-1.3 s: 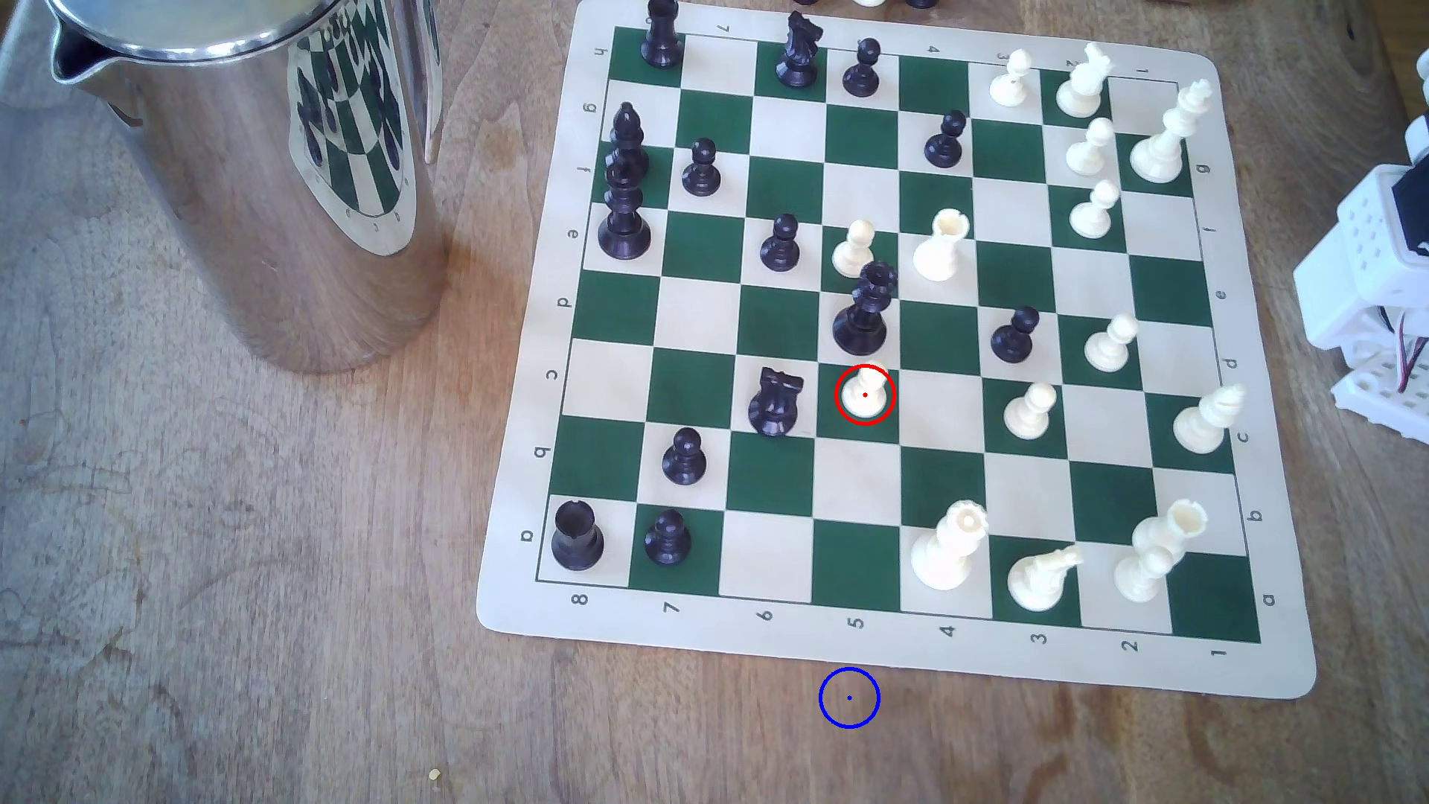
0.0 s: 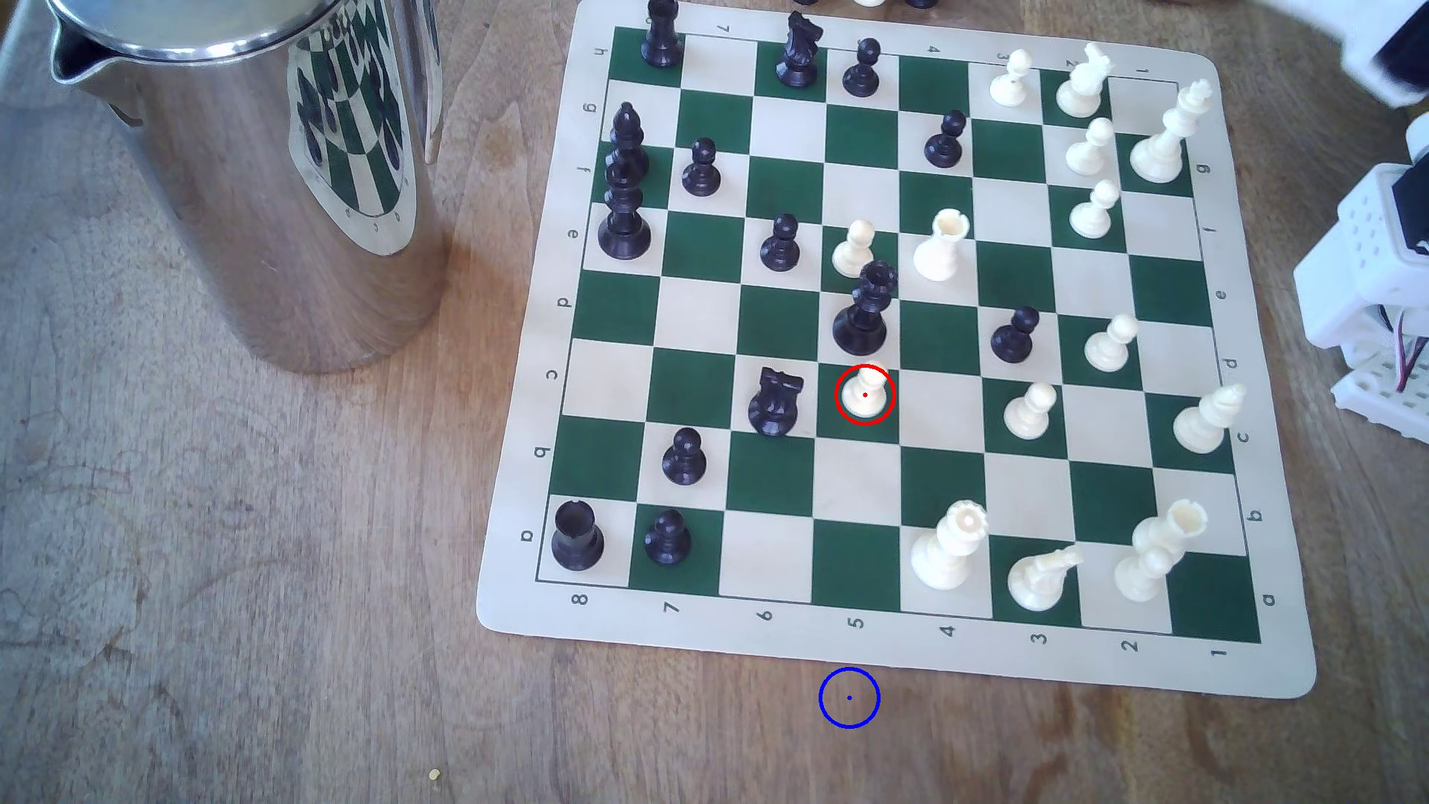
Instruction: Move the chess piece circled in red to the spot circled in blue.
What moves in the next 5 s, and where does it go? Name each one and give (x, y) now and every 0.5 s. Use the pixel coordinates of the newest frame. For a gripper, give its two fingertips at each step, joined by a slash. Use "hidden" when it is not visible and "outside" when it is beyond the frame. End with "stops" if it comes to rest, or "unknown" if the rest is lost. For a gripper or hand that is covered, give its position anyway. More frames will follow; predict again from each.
white chess pawn: (864, 391) (864, 391) (864, 391) (864, 391) (864, 392) (865, 396) (869, 390) (880, 471) (902, 692) (844, 695) (849, 692)
gripper: outside (1068, 259)/(1068, 259) (928, 322)/(929, 329) (872, 344)/(867, 366) (863, 357)/(857, 383) (858, 361)/(855, 375) (859, 369)/(857, 381) (890, 398)/(891, 411) (890, 668)/(898, 685) (829, 677)/(835, 693) (842, 665)/(847, 680)

